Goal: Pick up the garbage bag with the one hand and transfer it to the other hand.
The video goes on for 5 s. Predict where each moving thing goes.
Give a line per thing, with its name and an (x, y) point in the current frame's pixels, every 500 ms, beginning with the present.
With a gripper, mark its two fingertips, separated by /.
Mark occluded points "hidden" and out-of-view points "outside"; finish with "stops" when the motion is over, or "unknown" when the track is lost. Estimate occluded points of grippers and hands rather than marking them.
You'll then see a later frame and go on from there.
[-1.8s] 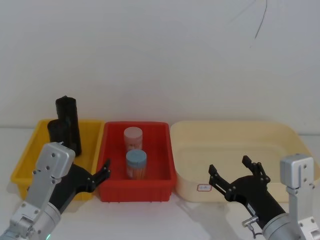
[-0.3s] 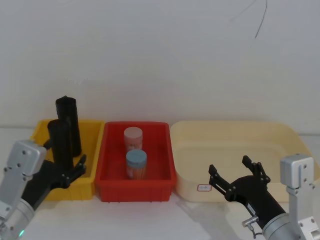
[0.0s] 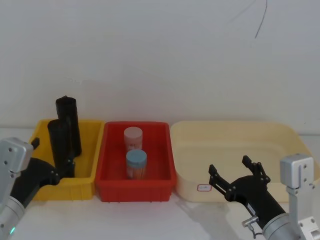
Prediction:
black garbage bag roll: (62, 151) (62, 151) (62, 151) (62, 151) (62, 151) (64, 149) (76, 129) (98, 104) (126, 100) (142, 109) (146, 111)
robot's left gripper: (39, 139)/(73, 153) (28, 134)/(63, 146) (33, 131)/(66, 142) (39, 127)/(71, 137) (48, 127)/(75, 135) (58, 130)/(74, 135) (69, 109)/(84, 114) (91, 73)/(106, 80) (127, 78)/(141, 86) (141, 86)/(154, 94) (144, 88)/(156, 96)
robot's right gripper: (210, 169)/(242, 159) (210, 169)/(242, 159) (210, 169)/(242, 159) (210, 169)/(242, 159) (210, 169)/(242, 159) (210, 169)/(242, 159) (210, 169)/(242, 159) (210, 169)/(242, 159) (210, 169)/(242, 159) (210, 169)/(242, 159) (205, 168)/(237, 155)

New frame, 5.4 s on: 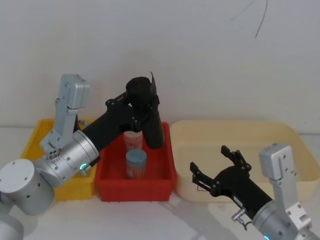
black garbage bag roll: (146, 112) (146, 112) (146, 112) (146, 112) (146, 112) (146, 112) (146, 112) (147, 111) (160, 107) (192, 103) (220, 119)
robot's left gripper: (144, 89)/(157, 97) (145, 89)/(157, 97) (145, 89)/(158, 97) (145, 89)/(157, 97) (145, 89)/(157, 97) (145, 89)/(157, 97) (145, 89)/(157, 97) (145, 89)/(157, 97) (140, 86)/(163, 101) stops
robot's right gripper: (191, 166)/(221, 149) (181, 162)/(208, 143) (168, 159)/(193, 138) (155, 154)/(179, 132) (148, 148)/(172, 126) (142, 141)/(166, 119) (137, 135)/(158, 116) (139, 130)/(151, 119) (143, 125)/(156, 115) (173, 116)/(186, 107) (217, 123)/(234, 114)

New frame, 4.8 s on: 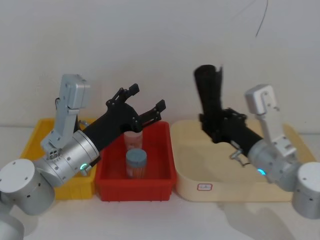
black garbage bag roll: (211, 101) (234, 147) (206, 164) stops
robot's left gripper: (138, 85)/(164, 102) (138, 85)/(164, 102) (133, 84)/(159, 100) (97, 80)/(126, 93) (69, 80)/(100, 91) (60, 81)/(92, 91) (58, 81)/(90, 92) stops
robot's right gripper: (202, 117)/(216, 109) (227, 135)/(249, 121) (215, 135)/(240, 115) (186, 136)/(209, 113) (154, 147)/(176, 124) (134, 157)/(154, 133) (127, 158)/(146, 135) (126, 161)/(144, 139) (127, 163)/(145, 141) (127, 165)/(144, 143) (126, 169)/(142, 146)

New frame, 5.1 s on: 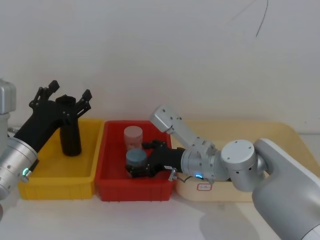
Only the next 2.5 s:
toothpick jar with blue lid: (136, 164) (136, 161) (137, 151) (155, 117) (199, 108) (224, 142)
robot's right gripper: (126, 169)/(142, 147) (129, 163)/(140, 148) (129, 149)/(141, 134) (149, 112)/(164, 99) (194, 103)/(211, 92) (224, 115)/(246, 104)

